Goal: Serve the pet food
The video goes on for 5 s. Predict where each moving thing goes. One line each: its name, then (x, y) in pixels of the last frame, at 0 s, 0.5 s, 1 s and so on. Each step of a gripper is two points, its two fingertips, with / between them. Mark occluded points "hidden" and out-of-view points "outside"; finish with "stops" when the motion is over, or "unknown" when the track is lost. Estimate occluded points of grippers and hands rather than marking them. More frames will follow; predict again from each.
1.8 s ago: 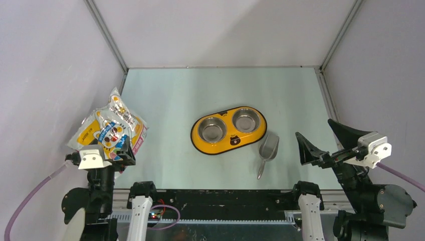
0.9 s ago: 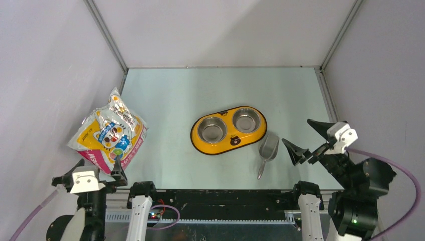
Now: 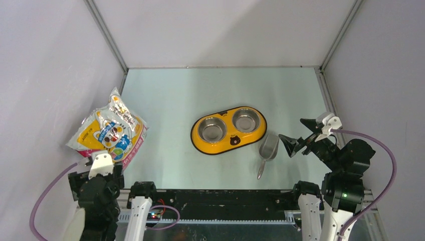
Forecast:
yellow double pet bowl: (229, 130) (229, 130) (229, 130) (229, 130) (229, 130) (229, 128) (229, 127) (240, 116) (251, 104) (263, 93) (268, 92)
robot's left gripper: (80, 177)/(109, 170) (92, 169)/(118, 165) (98, 158)/(124, 156) (123, 142)/(146, 148) (148, 127)/(166, 137) stops
robot's right gripper: (280, 132)/(300, 118) (280, 131)/(299, 118) (276, 127)/(294, 116) (259, 141)/(272, 126) (240, 140)/(248, 122) (236, 146)/(242, 130) (241, 138)/(245, 130) (249, 120)/(255, 114) (260, 112)/(266, 106) (274, 107)/(284, 101) (279, 105)/(292, 96)

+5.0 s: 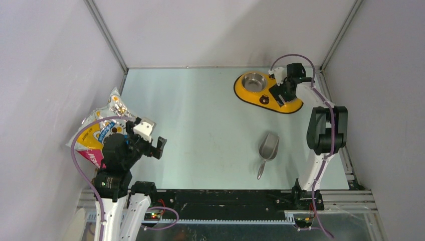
yellow double pet bowl: (268, 93) (268, 93) (268, 93) (268, 93) (268, 93) (268, 93) (268, 93) (268, 92) (265, 91) (260, 90) (256, 89)
robot's right gripper: (279, 104)/(291, 95) (251, 77)/(264, 66) (251, 90)/(261, 78) (279, 81)/(295, 70) (313, 107)/(330, 98) (301, 98)/(317, 90) (291, 94)/(308, 89) (290, 98)/(306, 98) (287, 98)/(299, 99) (280, 96)/(291, 95) (273, 96)/(284, 94)

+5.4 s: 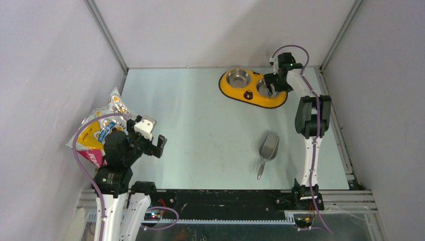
metal scoop: (268, 151) (268, 151) (268, 151) (271, 152) (279, 149) (289, 128) (298, 120) stops
robot's left gripper: (147, 129)/(166, 138) (146, 129)/(165, 139) (145, 129)/(164, 139) (145, 129)/(164, 138) (144, 129)/(164, 138) (144, 129)/(164, 138) (144, 129)/(164, 138) (137, 128)/(158, 135) (101, 134)/(127, 132) (73, 153)/(102, 144) (78, 176)/(105, 166)
robot's right gripper: (270, 95)/(286, 92) (275, 124)/(290, 115) (274, 141)/(283, 137) (272, 142)/(275, 140) (276, 138)/(276, 138) (290, 115)/(290, 115) (299, 109)/(301, 108) (291, 108)/(303, 104) (265, 93)/(279, 84) (240, 95)/(251, 84) (210, 93)/(221, 77)

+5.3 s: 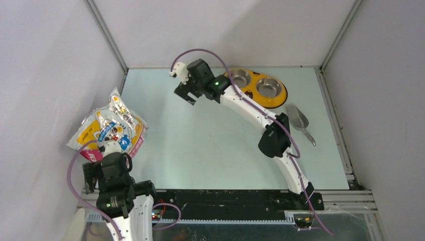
robot's left gripper: (86, 181)/(110, 174) (67, 174)/(96, 163) (62, 130)/(94, 123) (69, 135)/(94, 123) (58, 159)/(80, 142) (81, 171)/(99, 156) (85, 177)/(104, 163) (77, 182)/(96, 168) (80, 178)/(99, 165) (77, 174)/(96, 161) (81, 168)/(101, 157)
robot's right gripper: (188, 97)/(198, 80) (191, 97)/(201, 82) (201, 108)/(212, 95) (202, 106)/(213, 94) (201, 105)/(213, 92) (197, 100)/(208, 87) (187, 95)/(200, 83) (168, 111)/(179, 100) (157, 114)/(168, 102) (148, 121)/(156, 108) (142, 130)/(145, 116)

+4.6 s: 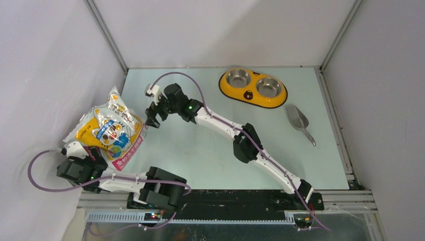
colourful pet food bag: (110, 132) (111, 130) (111, 129) (112, 128) (112, 128) (112, 128) (112, 128) (113, 128) (123, 123) (136, 115) (146, 107)
robot's left gripper: (77, 172)/(97, 160) (81, 167)/(101, 157) (81, 166)/(101, 156) (81, 166)/(102, 157) (82, 167)/(103, 158) (82, 167)/(103, 158) (82, 167)/(103, 158) (83, 166)/(104, 158) (90, 155)/(112, 150) (103, 139)/(123, 137) (115, 125)/(135, 125)
robot's right gripper: (146, 124)/(153, 110) (141, 132)/(143, 117) (140, 134)/(141, 119) (137, 136)/(136, 124) (138, 114)/(143, 98) (139, 133)/(140, 117) (140, 123)/(140, 123) (140, 124)/(140, 124) (148, 118)/(148, 118) (159, 108)/(159, 108) (166, 108)/(166, 108)

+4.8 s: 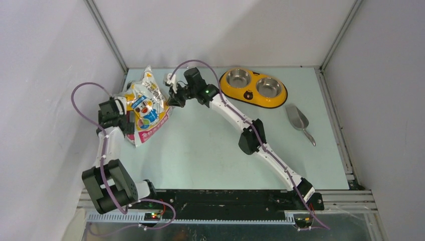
colourful pet food bag: (144, 109) (149, 103) (150, 101) (150, 101) (151, 101) (153, 100) (157, 96) (160, 93) stops
robot's left gripper: (108, 130)/(128, 130) (119, 122)/(138, 122) (113, 130)/(133, 129) (103, 143)/(122, 138) (109, 127)/(128, 122) (112, 122)/(130, 119) (121, 110)/(139, 109) (111, 114)/(131, 111) (108, 111)/(130, 110) (121, 71)/(142, 78) (120, 71)/(138, 78)
robot's right gripper: (166, 105)/(166, 105) (169, 108)/(169, 108) (178, 78)/(186, 66) (167, 79)/(176, 67) (166, 85)/(173, 72) (168, 92)/(172, 80) (173, 93)/(176, 83) (190, 87)/(197, 76) (225, 88)/(237, 74) (228, 101)/(238, 86) (238, 102)/(249, 89)

